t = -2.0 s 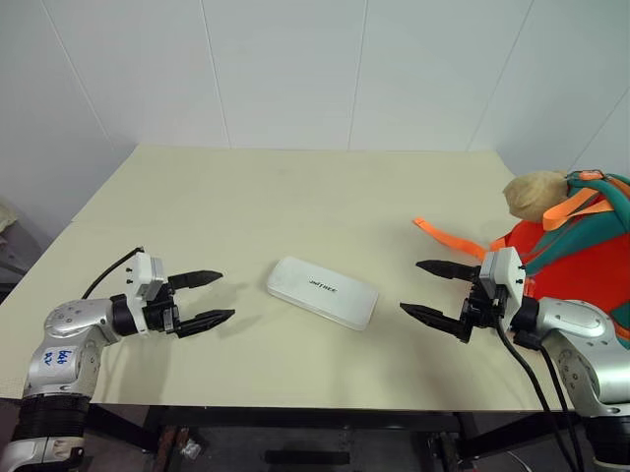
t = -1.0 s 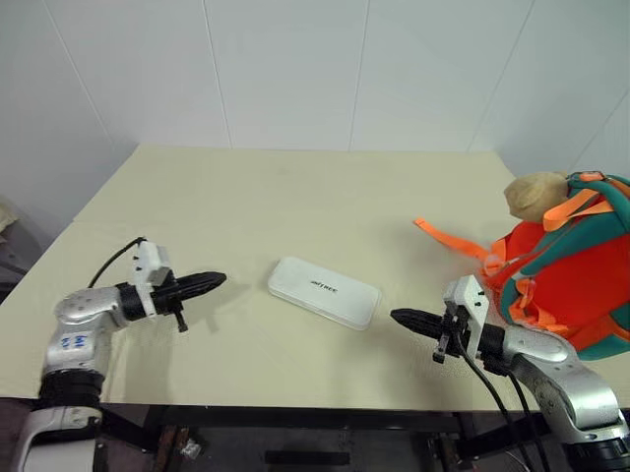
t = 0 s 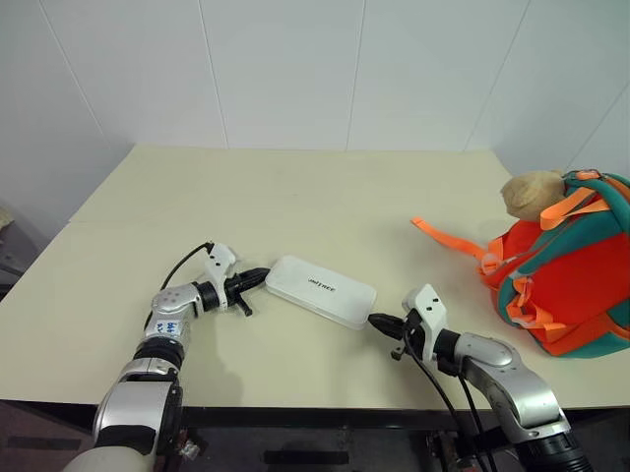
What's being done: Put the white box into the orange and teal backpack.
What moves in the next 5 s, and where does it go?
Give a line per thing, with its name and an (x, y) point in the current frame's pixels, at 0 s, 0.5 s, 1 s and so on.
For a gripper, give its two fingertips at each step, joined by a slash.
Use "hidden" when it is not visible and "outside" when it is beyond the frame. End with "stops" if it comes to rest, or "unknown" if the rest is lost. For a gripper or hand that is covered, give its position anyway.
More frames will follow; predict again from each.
left gripper: (270, 269)/(271, 272) (273, 293)/(274, 296) (273, 301)/(274, 304) (273, 288)/(274, 291) (273, 274)/(274, 277) (268, 276)/(269, 279) (269, 277)/(270, 280) (260, 285)/(263, 290) (237, 288)/(246, 299) (241, 292)/(254, 300) (276, 294)/(280, 289)
right gripper: (369, 316)/(368, 319) (382, 302)/(381, 305) (383, 294)/(382, 297) (378, 298)/(377, 301) (375, 300)/(374, 303) (376, 301)/(375, 304) (379, 300)/(377, 303) (388, 295)/(381, 303) (411, 283)/(396, 300) (388, 284)/(381, 280) (369, 300)/(361, 295)

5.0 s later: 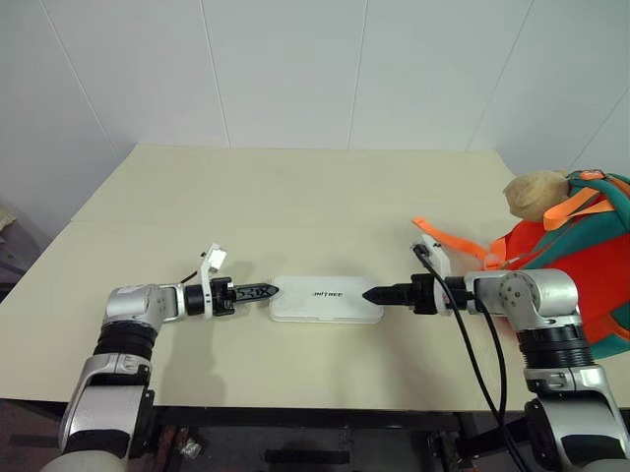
white box: (325, 299) (324, 298) (324, 298) (319, 298) (298, 301) (297, 300) (297, 294) (289, 277) (282, 269) (279, 267) (265, 267)
orange and teal backpack: (573, 267) (573, 267) (573, 267) (568, 265) (552, 255) (561, 257) (565, 260) (566, 260) (571, 262) (573, 263) (565, 259)
tan plush zipper charm: (535, 196) (535, 196) (535, 196) (527, 194) (509, 186) (522, 187) (527, 189) (527, 189) (533, 192) (534, 193) (524, 186)
left gripper: (276, 294)/(280, 289) (277, 295)/(284, 286) (279, 294)/(287, 282) (282, 297)/(290, 286) (258, 301)/(265, 293) (268, 303)/(274, 294) (281, 297)/(288, 289) (271, 284)/(275, 277) (265, 278)/(269, 271) (262, 277)/(266, 270) (252, 277)/(255, 270)
right gripper: (369, 300)/(361, 295) (366, 302)/(357, 297) (363, 304)/(354, 297) (359, 306)/(350, 300) (342, 310)/(334, 305) (341, 310)/(333, 305) (349, 304)/(338, 302) (397, 279)/(375, 292) (505, 265)/(472, 264) (527, 259)/(491, 260) (515, 244)/(494, 245)

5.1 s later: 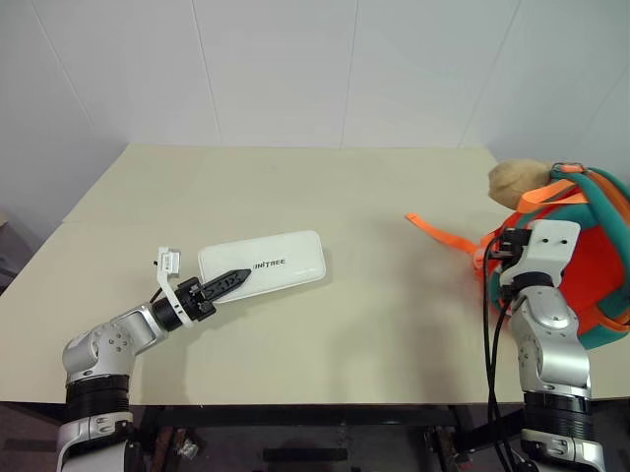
white box: (262, 266) (241, 261) (218, 250) (207, 228) (208, 195) (252, 205) (254, 207) (260, 201) (259, 197) (291, 204) (341, 223)
orange and teal backpack: (563, 258) (460, 247) (366, 245) (370, 265) (372, 269) (372, 266) (373, 264) (376, 262) (379, 261) (389, 262) (381, 259)
tan plush zipper charm: (521, 184) (406, 193) (306, 213) (320, 248) (333, 266) (329, 258) (321, 253) (316, 247) (316, 244) (324, 233) (329, 224)
left gripper: (249, 277)/(252, 270) (228, 271)/(230, 264) (206, 263)/(208, 255) (196, 245)/(198, 237) (191, 217)/(193, 210) (233, 222)/(238, 220) (236, 220)/(243, 231) (240, 208)/(247, 221) (239, 199)/(246, 215) (269, 205)/(274, 223) (322, 220)/(321, 243)
right gripper: (512, 241)/(495, 241) (421, 243)/(412, 239) (346, 256)/(339, 251) (359, 291)/(353, 287) (363, 294)/(357, 291) (365, 293)/(359, 290) (362, 295)/(356, 292) (361, 296)/(355, 293) (361, 296)/(355, 293) (361, 291)/(356, 289) (361, 283)/(355, 280)

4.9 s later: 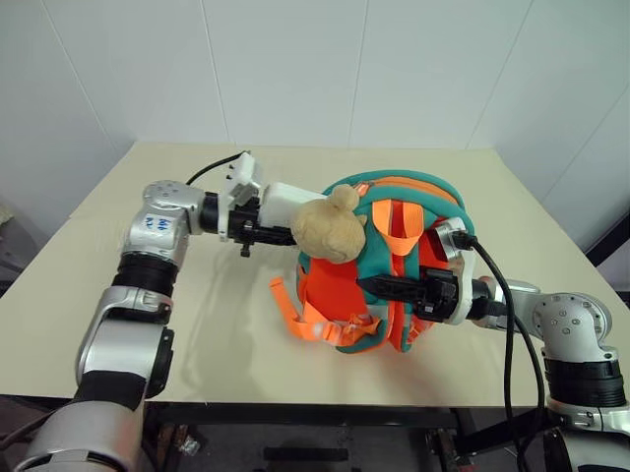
orange and teal backpack: (381, 260) (376, 260) (370, 262) (372, 261) (374, 260) (373, 260) (368, 261) (360, 260) (366, 260) stops
tan plush zipper charm: (329, 227) (317, 223) (302, 222) (315, 231) (331, 231) (329, 229) (289, 224) (238, 257) (257, 281) (258, 291) (258, 295)
left gripper: (307, 216)/(307, 239) (319, 222)/(316, 251) (316, 224)/(309, 262) (282, 193)/(279, 233) (320, 205)/(315, 260) (338, 201)/(336, 250) (295, 206)/(294, 233) (245, 245)/(245, 260) (260, 264)/(265, 286) (245, 265)/(253, 301) (230, 264)/(237, 304)
right gripper: (362, 285)/(356, 282) (356, 285)/(350, 282) (349, 286)/(344, 283) (349, 284)/(344, 281) (350, 281)/(345, 278) (350, 282)/(344, 279) (348, 283)/(342, 280) (345, 281)/(339, 278) (350, 282)/(342, 281) (385, 276)/(375, 293) (426, 267)/(418, 306)

